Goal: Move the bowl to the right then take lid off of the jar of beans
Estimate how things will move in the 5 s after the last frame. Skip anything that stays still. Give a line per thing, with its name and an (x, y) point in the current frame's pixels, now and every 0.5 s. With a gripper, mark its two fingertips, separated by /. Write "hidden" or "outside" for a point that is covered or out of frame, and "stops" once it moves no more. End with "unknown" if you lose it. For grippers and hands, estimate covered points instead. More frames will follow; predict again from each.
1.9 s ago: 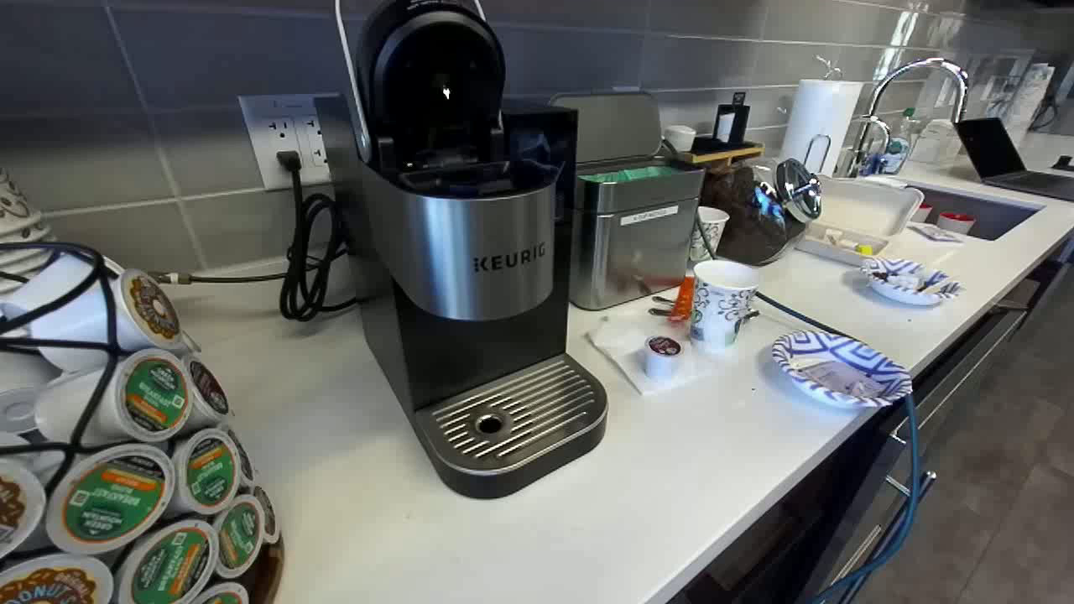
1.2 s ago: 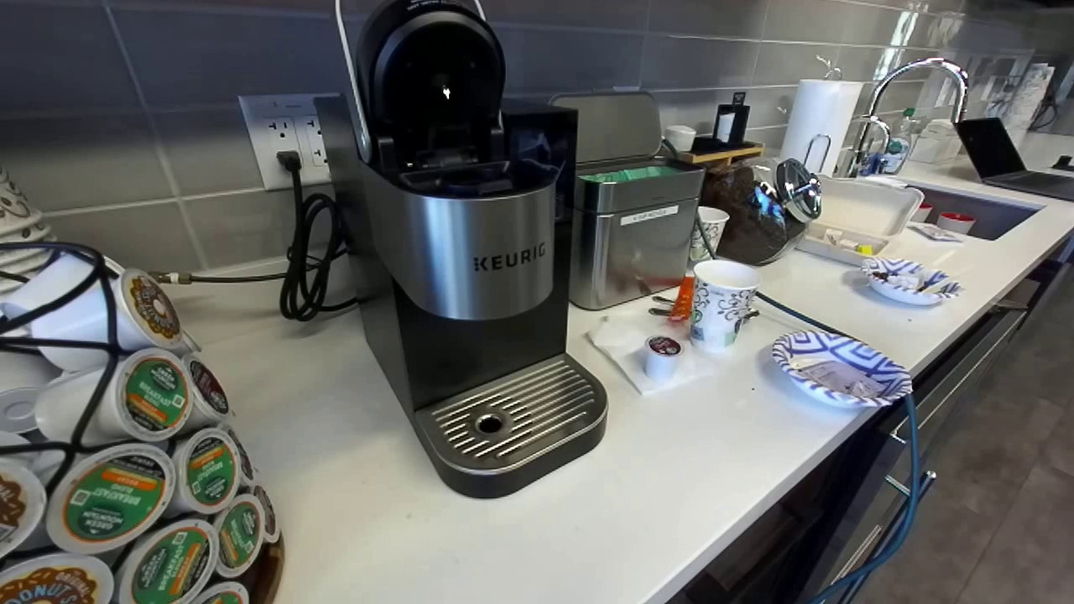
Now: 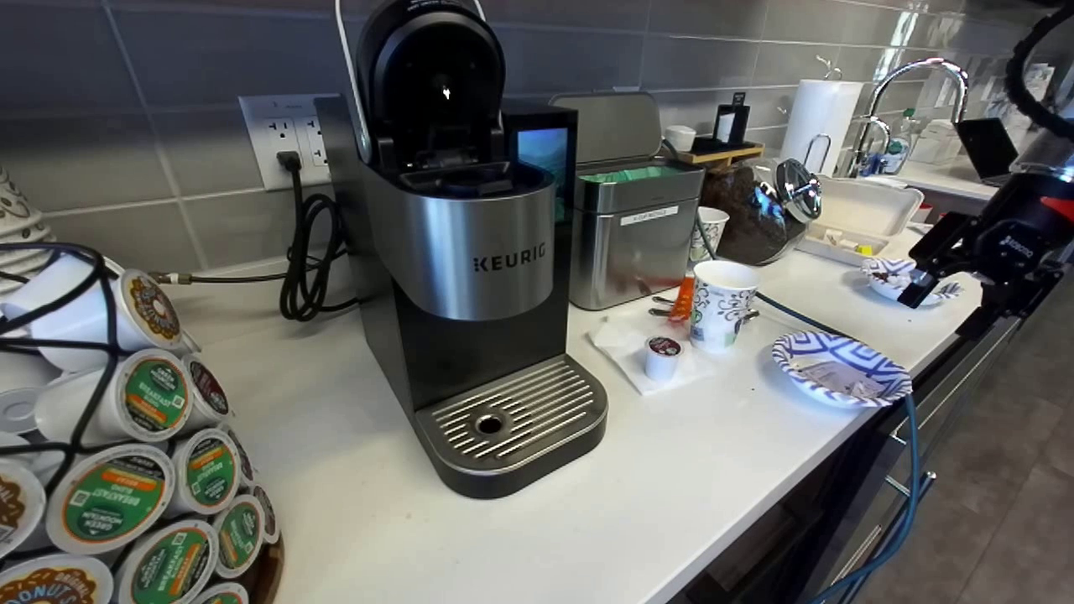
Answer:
blue and white patterned paper bowl: (841, 371) (841, 371) (841, 371) (840, 370) (827, 364) (822, 335) (837, 267) (844, 230) (834, 257) (820, 284) (816, 292)
gripper: (961, 337)/(907, 309) (917, 352)/(878, 318) (893, 361)/(859, 329) (867, 363)/(846, 343) (850, 355)/(848, 353) (850, 334)/(848, 333) (870, 243)/(869, 242) (888, 231)/(887, 229) (878, 260)/(877, 259) (857, 293)/(855, 291) (861, 299)/(837, 278)

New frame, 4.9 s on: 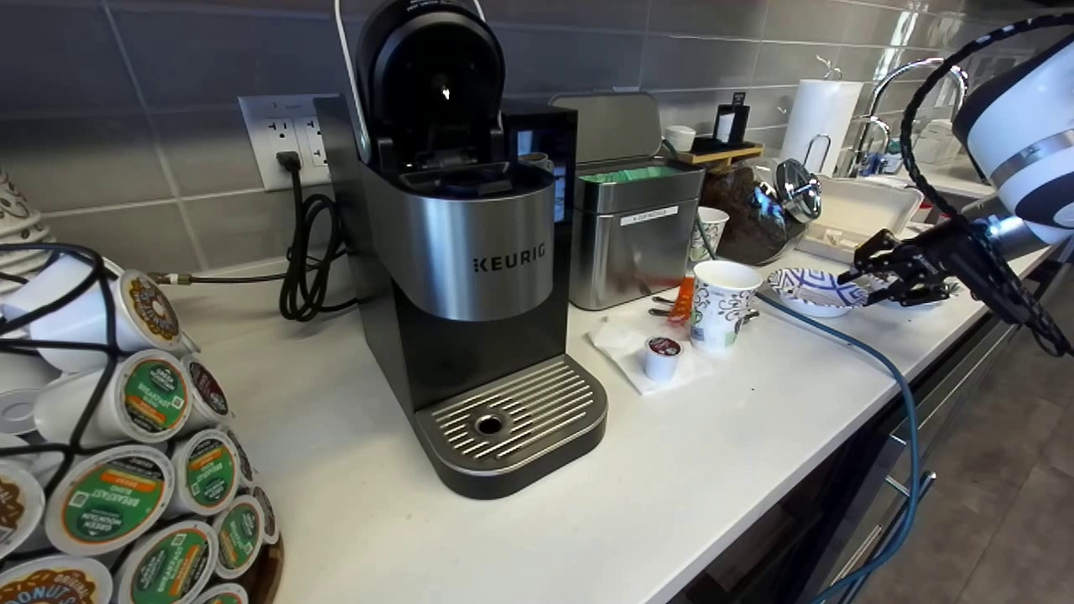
gripper: (859, 302)/(838, 284) (890, 265)/(851, 233) (912, 266)/(868, 246) (909, 277)/(869, 268) (918, 179)/(881, 169) (913, 180)/(877, 171) (884, 172)/(858, 178) (852, 155)/(829, 165) (851, 155)/(828, 165) (846, 173)/(824, 180) (837, 177)/(816, 181)

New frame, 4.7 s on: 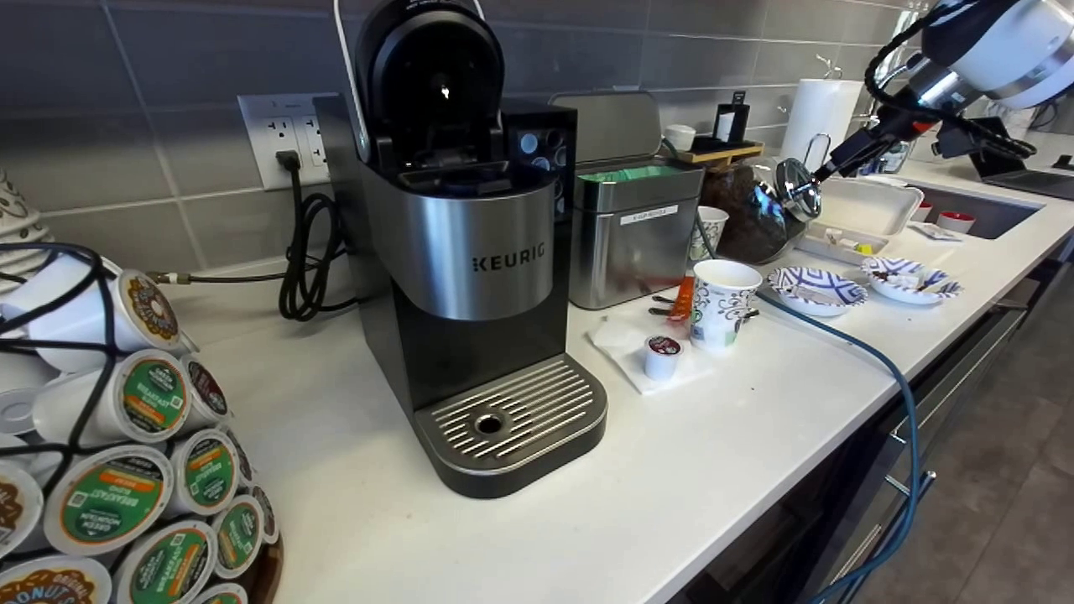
round silver jar lid: (799, 190) (799, 190) (799, 190) (801, 185) (807, 170) (853, 159) (913, 149) (934, 159) (949, 172) (964, 185) (969, 199)
gripper: (840, 175)/(818, 180) (835, 179)/(814, 182) (825, 184)/(807, 186) (817, 189)/(807, 190) (821, 175)/(811, 177) (856, 134)/(845, 136) (930, 136)/(915, 144) (961, 155)/(948, 165) (983, 171)/(967, 179) (981, 172)/(965, 180) (985, 189)/(967, 195)

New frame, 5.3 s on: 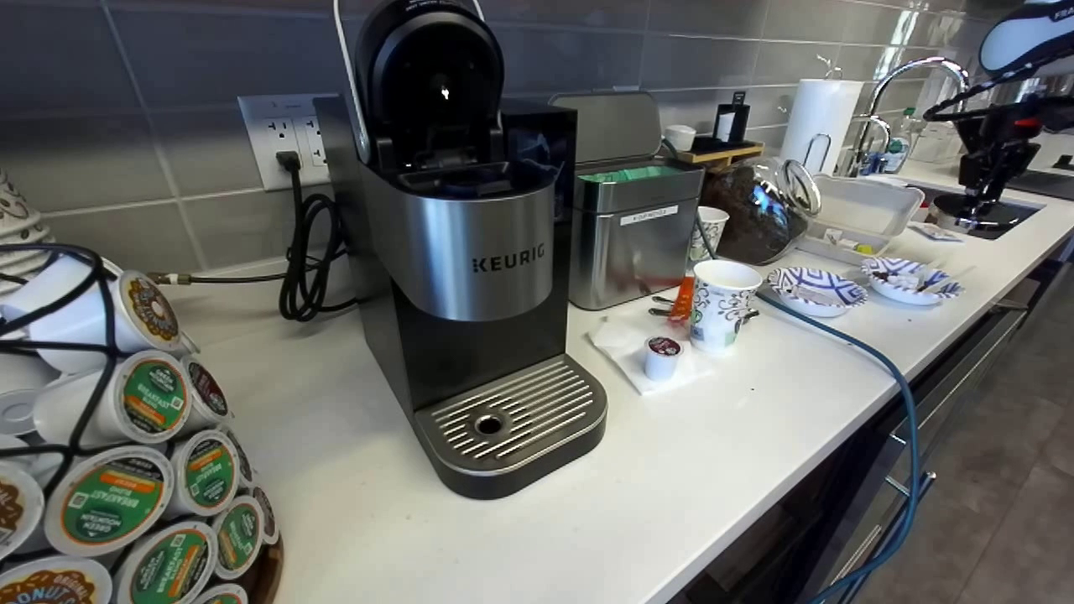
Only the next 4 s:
round silver jar lid: (973, 211) (978, 232) (978, 240) (977, 247) (977, 253) (979, 259) (979, 264) (973, 265) (968, 267)
gripper: (990, 200)/(972, 205) (995, 221)/(976, 225) (982, 223)/(960, 226) (984, 228)/(962, 231) (1000, 244)/(979, 249) (992, 245)/(973, 251) (992, 252)/(974, 256) (982, 255)/(967, 259) (986, 244)/(960, 250)

